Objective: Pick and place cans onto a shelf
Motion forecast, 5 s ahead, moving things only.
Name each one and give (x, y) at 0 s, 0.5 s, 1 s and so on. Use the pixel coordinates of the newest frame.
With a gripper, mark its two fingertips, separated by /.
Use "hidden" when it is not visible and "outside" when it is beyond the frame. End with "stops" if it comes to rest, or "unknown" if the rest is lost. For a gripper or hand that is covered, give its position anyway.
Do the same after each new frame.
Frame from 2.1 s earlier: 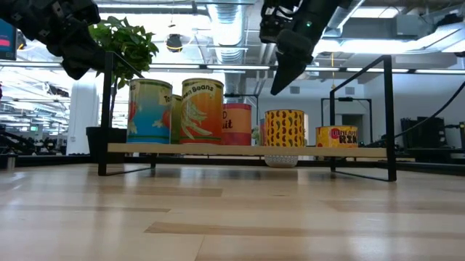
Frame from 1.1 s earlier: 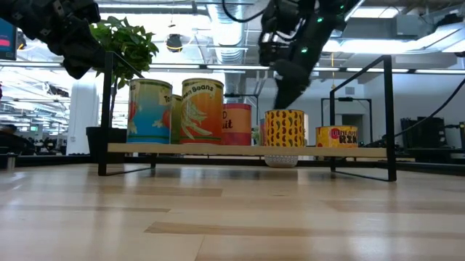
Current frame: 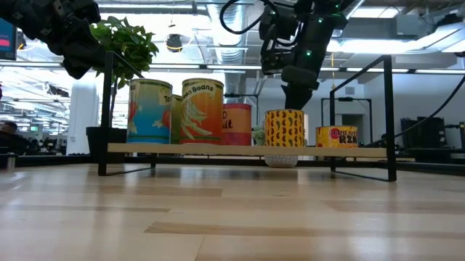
yellow chili pepper can: (284, 128) (284, 128) (284, 128) (284, 128) (284, 128) (284, 128) (284, 128) (285, 128) (289, 128) (291, 128) (294, 128)
robot's right gripper: (285, 125)/(285, 125) (284, 112)/(284, 112) (271, 88)/(271, 90) (279, 105)/(279, 106) (279, 108)/(279, 109) (284, 111)/(284, 112) (281, 113)/(281, 114) (286, 115)/(286, 116) (291, 117)/(291, 118) (294, 118)/(295, 118) (298, 115)/(298, 115)

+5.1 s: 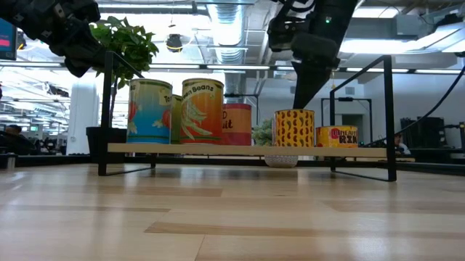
pink and orange fruit can: (236, 125) (236, 125) (236, 125) (237, 125) (239, 125) (241, 125) (244, 125) stops
robot's left gripper: (121, 63)/(121, 63) (122, 64)/(122, 63) (122, 64)/(122, 63) (122, 64)/(122, 63) (120, 67)/(120, 66) (120, 67)/(120, 66) (120, 67)/(120, 66) (120, 67)/(120, 66) (121, 65)/(121, 64) (115, 61)/(114, 60) (114, 35)/(113, 34)
robot's right gripper: (296, 111)/(297, 112) (288, 101)/(289, 101) (230, 61)/(231, 63) (201, 59)/(202, 61) (203, 91)/(203, 91) (211, 102)/(212, 102) (223, 107)/(224, 108) (222, 106)/(223, 107) (217, 58)/(218, 59) (282, 16)/(282, 18) (344, 0)/(344, 2)

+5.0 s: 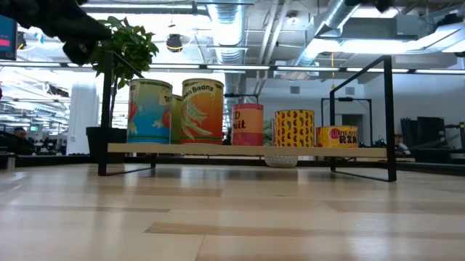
robot's left gripper: (114, 35)/(113, 34) outside (99, 1)/(98, 0) (110, 16)/(109, 15) (123, 39)/(123, 38) (117, 26)/(117, 26) (127, 56)/(126, 55) (129, 61)/(128, 61) stops
robot's right gripper: (344, 0)/(344, 2) (366, 27)/(364, 30) (375, 40)/(373, 43) (368, 58)/(367, 60) (357, 76)/(357, 77) (353, 87)/(353, 88) stops

